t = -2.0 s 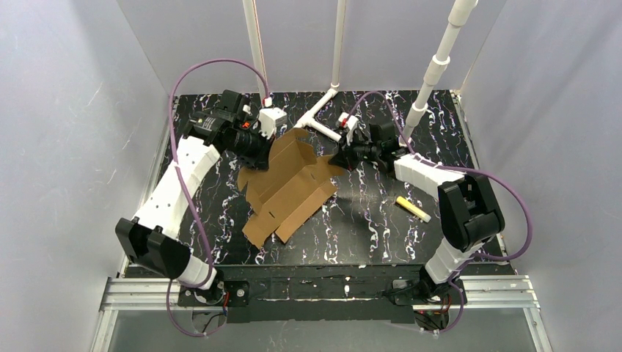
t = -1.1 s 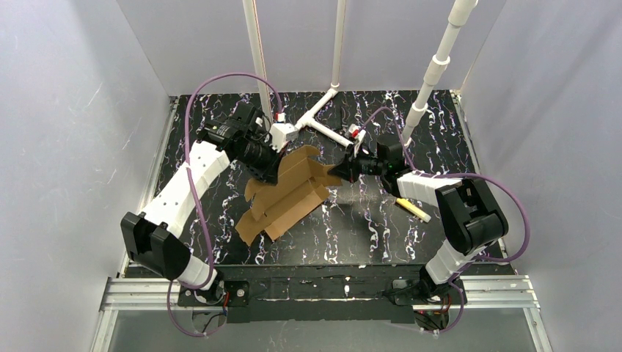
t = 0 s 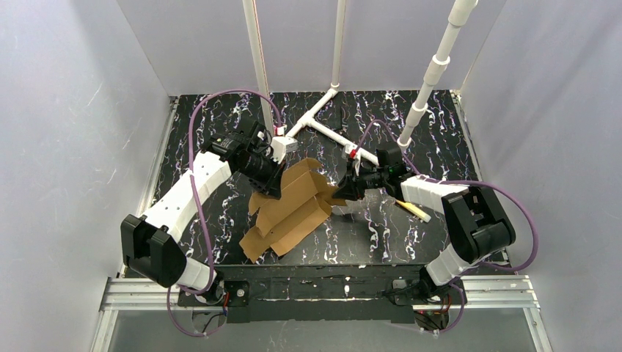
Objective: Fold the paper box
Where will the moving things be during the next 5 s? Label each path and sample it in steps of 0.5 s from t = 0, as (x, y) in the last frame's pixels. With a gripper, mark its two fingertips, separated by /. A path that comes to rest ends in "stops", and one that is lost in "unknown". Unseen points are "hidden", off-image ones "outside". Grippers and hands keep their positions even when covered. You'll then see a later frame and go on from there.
brown cardboard box blank: (290, 209) (289, 209) (296, 219) stops
robot's left gripper: (280, 197)/(281, 197) (280, 196)/(281, 197) (274, 200)/(275, 201) (273, 204)/(274, 204) stops
robot's right gripper: (331, 195)/(332, 192) (332, 203)/(333, 195) (335, 172)/(336, 168) (323, 183)/(323, 183) (320, 191)/(320, 191) (313, 199)/(313, 199) (310, 204)/(310, 204) (337, 188)/(337, 188) (360, 203)/(360, 203) (350, 208)/(350, 208) (345, 216)/(345, 216)

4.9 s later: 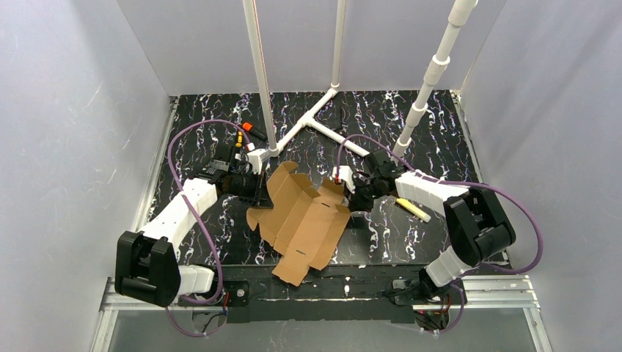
robot's right gripper: (348, 210)/(348, 210) (342, 220)/(342, 220) (342, 224)/(342, 224) (339, 225)/(339, 225) (334, 202)/(334, 202) (320, 187)/(320, 187) (307, 199)/(307, 199) (324, 192)/(324, 192) (346, 208)/(346, 208) (340, 220)/(340, 220) (345, 197)/(346, 188)

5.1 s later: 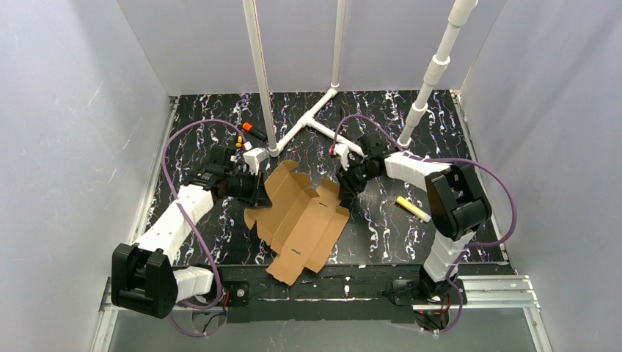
brown cardboard box blank: (295, 222) (295, 218) (294, 220) (293, 220) (294, 219) (298, 216) (297, 216) (295, 213) (290, 203) (286, 199) (284, 201)
robot's left gripper: (271, 204)/(272, 204) (270, 203)/(271, 203) (269, 203)/(270, 203) (269, 203)/(270, 203) (269, 202)/(270, 202) (270, 201)/(271, 202) (270, 202)/(271, 202) (268, 198)/(269, 198) (264, 184)/(265, 185) stops
robot's right gripper: (338, 197)/(342, 191) (334, 191)/(334, 191) (327, 202)/(327, 202) (322, 216)/(322, 215) (325, 210)/(325, 210) (341, 185)/(341, 185) (339, 189)/(345, 181) (348, 189)/(354, 174) (349, 192)/(350, 191) (342, 187)/(344, 185) (335, 181)/(339, 176)

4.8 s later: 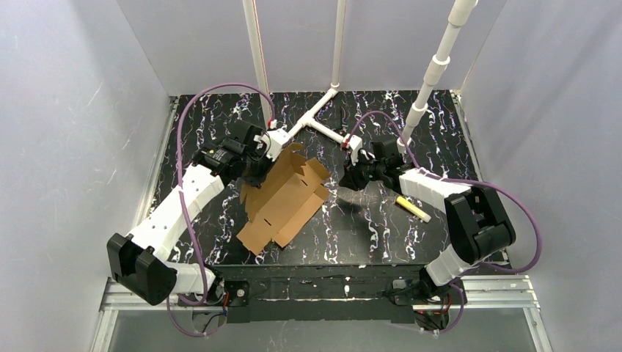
brown cardboard box blank: (284, 199) (284, 202) (287, 205) (290, 206) (291, 204) (291, 201) (292, 203) (294, 205) (294, 205) (298, 209) (297, 202)
robot's left gripper: (264, 179)/(265, 180) (267, 181)/(268, 182) (272, 186)/(273, 187) (273, 187)/(274, 188) (273, 187)/(274, 188) (280, 188)/(281, 188) (285, 194)/(286, 194) stops
robot's right gripper: (339, 183)/(342, 180) (331, 181)/(336, 173) (327, 181)/(332, 171) (326, 181)/(329, 175) (321, 173)/(321, 173) (321, 170)/(321, 170) (322, 176)/(322, 176) (323, 182)/(323, 181) (325, 192)/(325, 186) (327, 197)/(327, 188) (332, 199)/(331, 190)

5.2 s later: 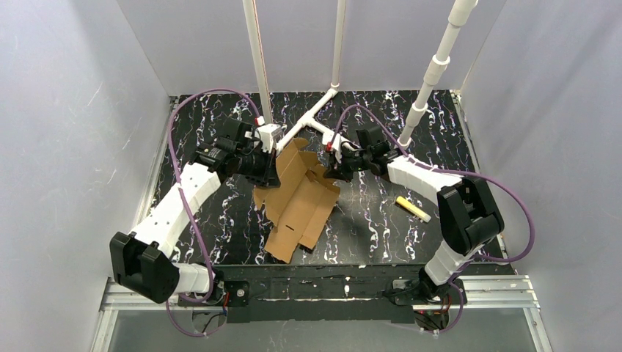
brown cardboard box blank: (295, 198) (282, 185) (287, 193) (293, 197) (293, 197) (290, 195) (279, 186) (279, 195) stops
robot's left gripper: (280, 184)/(280, 184) (270, 169)/(271, 170) (281, 179)/(282, 179) (281, 180)/(282, 181) (280, 179)/(281, 180) (278, 176)/(279, 177) (273, 175)/(274, 176) (278, 183)/(279, 183) (281, 188)/(282, 188) stops
robot's right gripper: (323, 175)/(323, 175) (311, 161)/(311, 161) (313, 173)/(314, 170) (315, 175)/(318, 169) (320, 171)/(322, 166) (321, 167)/(321, 167) (309, 159)/(309, 159) (311, 168)/(311, 168) (310, 177)/(311, 175) (310, 181)/(311, 177) (309, 184)/(310, 178)

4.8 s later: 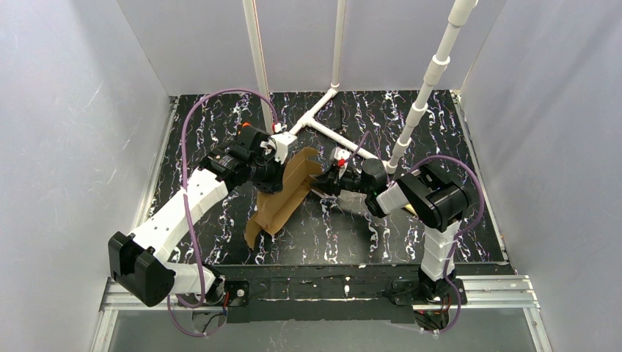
robot's right gripper: (309, 182)/(311, 178) (309, 184)/(310, 177) (311, 187)/(312, 178) (312, 191)/(312, 180) (315, 193)/(313, 181) (319, 200)/(315, 188) (315, 191)/(315, 182) (316, 191)/(315, 184) (313, 184)/(313, 181) (311, 180)/(312, 172) (307, 180)/(310, 170)

